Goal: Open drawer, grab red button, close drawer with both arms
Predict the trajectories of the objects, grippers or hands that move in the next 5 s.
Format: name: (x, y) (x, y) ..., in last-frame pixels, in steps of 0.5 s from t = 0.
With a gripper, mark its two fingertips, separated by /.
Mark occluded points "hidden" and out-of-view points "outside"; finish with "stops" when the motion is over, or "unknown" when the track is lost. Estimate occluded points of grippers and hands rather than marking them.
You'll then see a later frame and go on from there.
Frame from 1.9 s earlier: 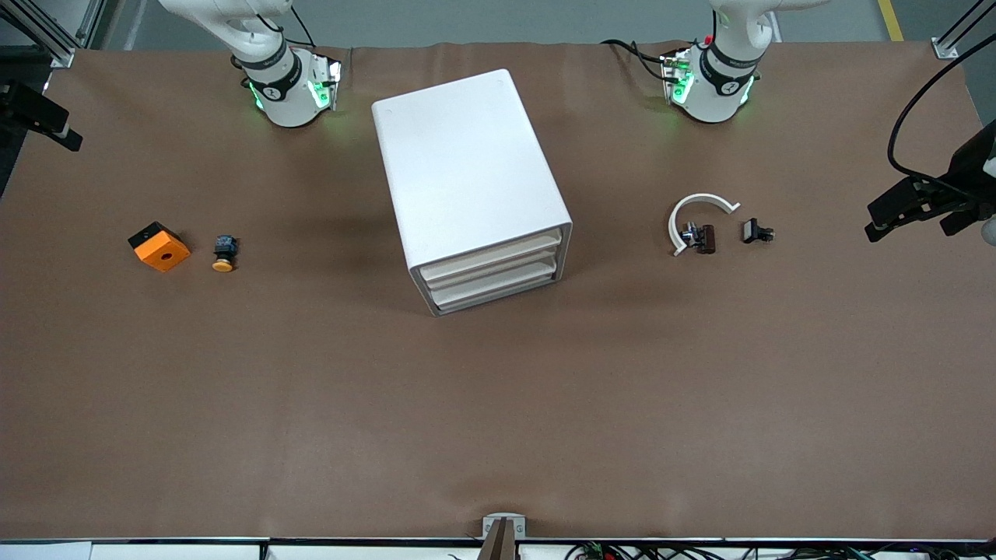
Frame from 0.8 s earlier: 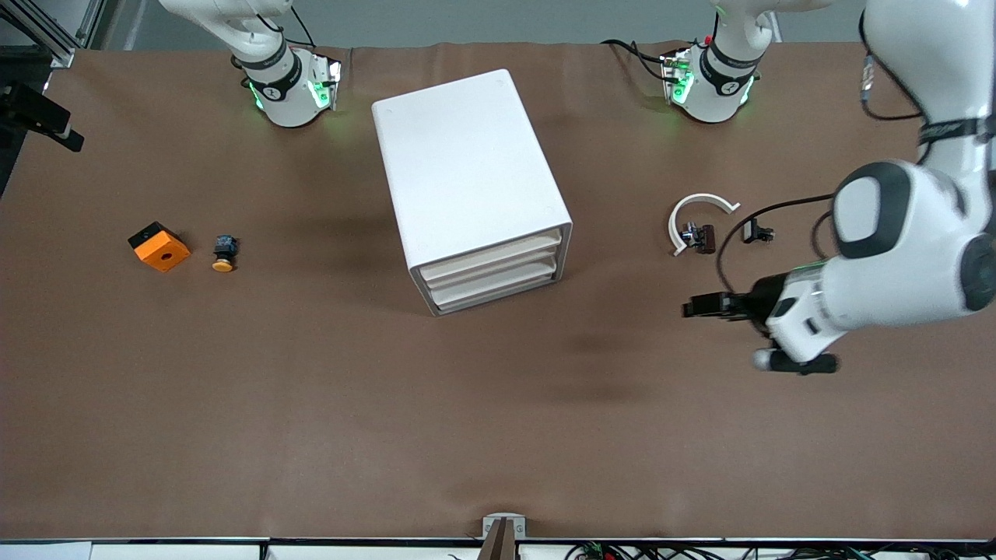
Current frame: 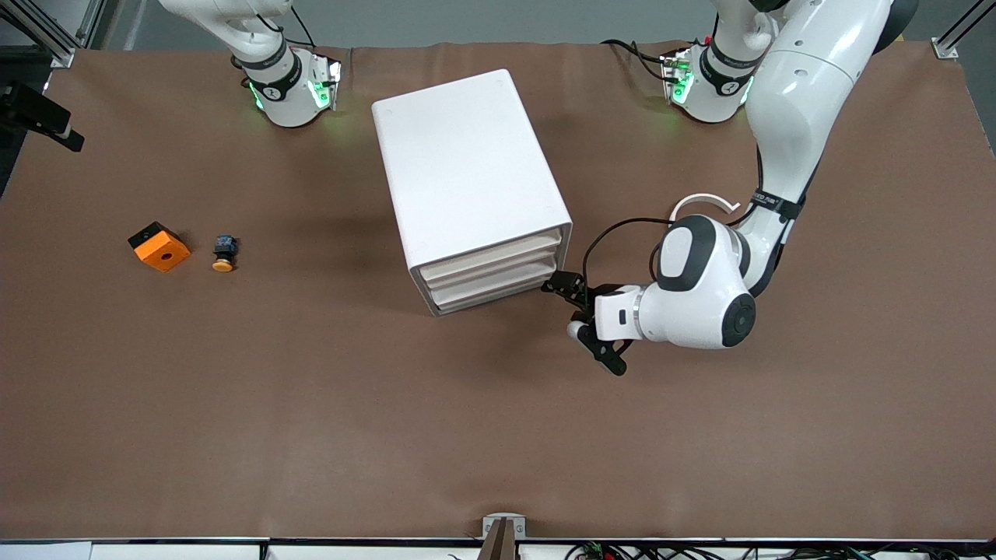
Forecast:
white drawer: (473, 190) (473, 190) (473, 190) (473, 190) (473, 190) (473, 190) (477, 202) (487, 235) (497, 267) (505, 297) (508, 316)
red button with black body: hidden hidden hidden hidden hidden hidden hidden hidden (496, 274) (505, 300) (507, 320)
robot's left gripper: (543, 287)/(571, 315) (527, 276)/(550, 306) (516, 254)/(532, 284) (528, 250)/(538, 279) (524, 249)/(529, 267) (521, 248)/(523, 256) (522, 251)/(524, 255) (537, 281)/(538, 285) (550, 313)/(552, 317) (564, 345)/(566, 350) (559, 366)/(563, 370)
robot's right gripper: (13, 142)/(79, 146) (13, 142)/(80, 145) (14, 142)/(80, 145) (15, 143)/(82, 145) (40, 162)/(104, 163) (58, 170)/(120, 166) (60, 169)/(120, 165) (44, 171)/(106, 165) (72, 159)/(127, 175) (214, 156)/(245, 202) (332, 209)/(346, 266)

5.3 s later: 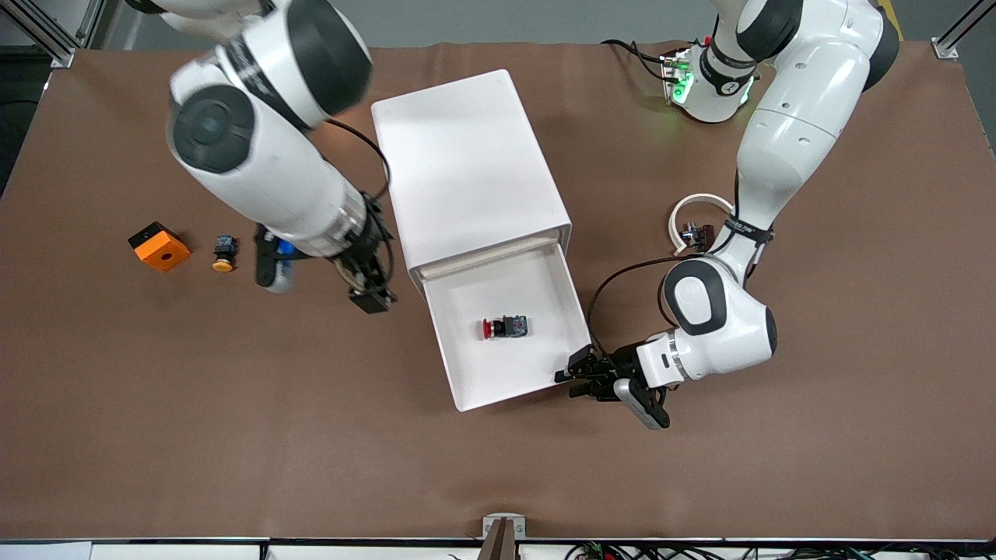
red button with black body: (506, 327) (506, 327) (506, 327) (506, 327) (506, 327) (506, 327) (503, 330) (499, 334) (466, 315) (418, 282) (366, 255)
robot's left gripper: (556, 380)/(568, 391) (563, 382)/(590, 406) (581, 398)/(609, 420) (637, 389)/(665, 412) (712, 359)/(757, 377) (766, 327)/(827, 334) (798, 277)/(866, 280) (807, 258)/(877, 260) (836, 264)/(906, 264) (829, 263)/(896, 264) (816, 256)/(878, 258)
robot's right gripper: (385, 239)/(389, 296) (439, 272)/(435, 326) (481, 298)/(472, 348) (501, 301)/(493, 349) (515, 304)/(508, 350) (517, 303)/(512, 347) (526, 312)/(524, 332) (521, 325)/(518, 347) (509, 315)/(505, 340) (445, 257)/(457, 279) (337, 213)/(360, 223)

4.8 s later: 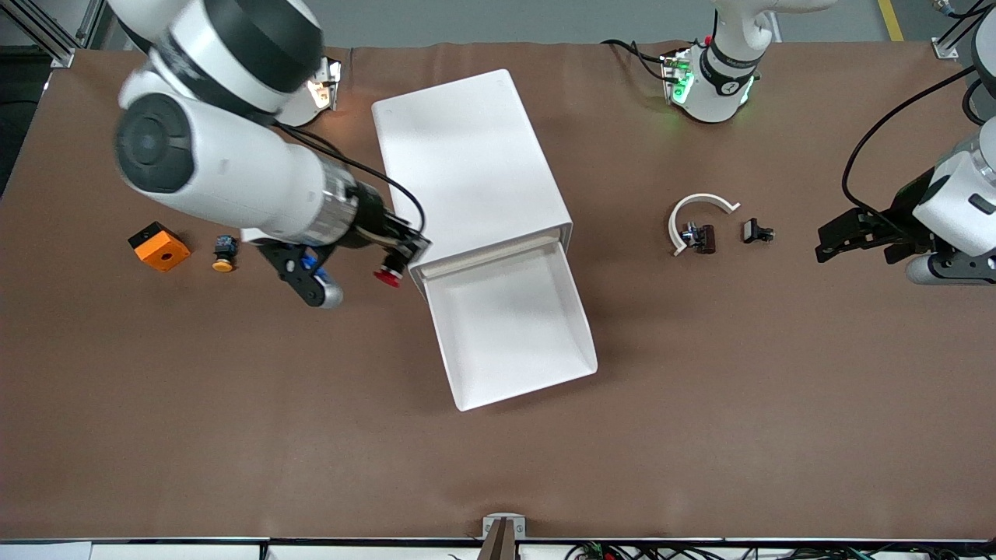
white drawer: (507, 320) (507, 320) (507, 320) (507, 320) (507, 320) (507, 320) (506, 317) (498, 291) (485, 234) (479, 211) (474, 191)
red button with black body: (394, 266) (338, 244) (283, 223) (285, 224) (285, 229) (278, 235) (276, 247) (255, 250) stops
robot's left gripper: (819, 257)/(882, 259) (806, 270)/(866, 271) (743, 346)/(795, 346) (664, 400)/(709, 391) (616, 428)/(649, 418) (587, 417)/(593, 416) (551, 394)/(556, 393) (536, 365)/(541, 365) (500, 308)/(505, 308) (491, 288)/(496, 288) (492, 305)/(521, 302)
robot's right gripper: (407, 228)/(426, 244) (290, 216)/(314, 221) (270, 196)/(291, 198) (284, 205)/(303, 208) (290, 209)/(308, 213) (273, 221)/(289, 224) (273, 233)/(287, 237) (252, 236)/(266, 240) (255, 236)/(270, 240) (238, 224)/(269, 232) (168, 208)/(211, 217)

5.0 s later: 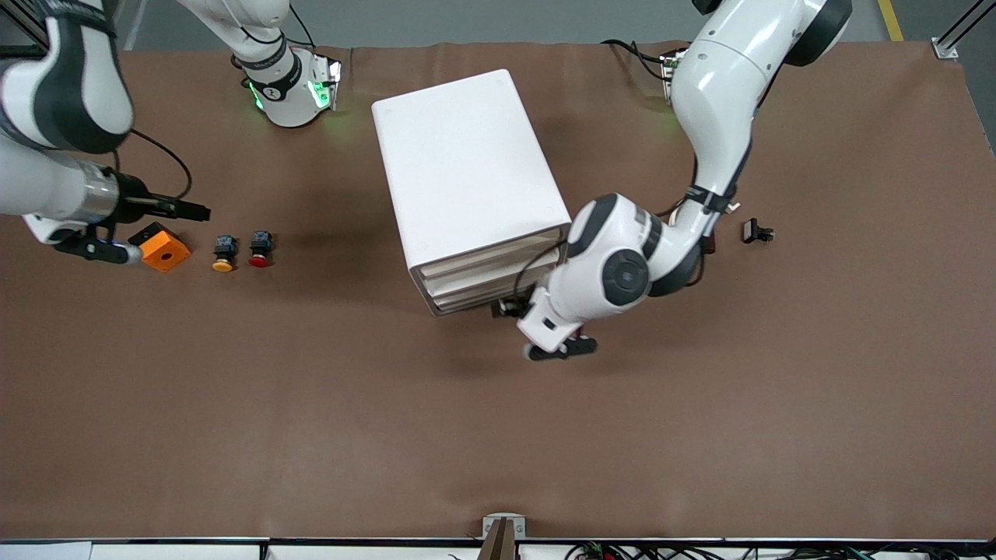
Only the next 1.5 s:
robot's left gripper: (497, 311)/(527, 308) (604, 377)/(650, 368) (760, 337)/(812, 330) (859, 271)/(917, 265)
robot's right gripper: (163, 206)/(206, 214) (102, 182)/(157, 188) (69, 169)/(130, 173) (62, 163)/(125, 168)

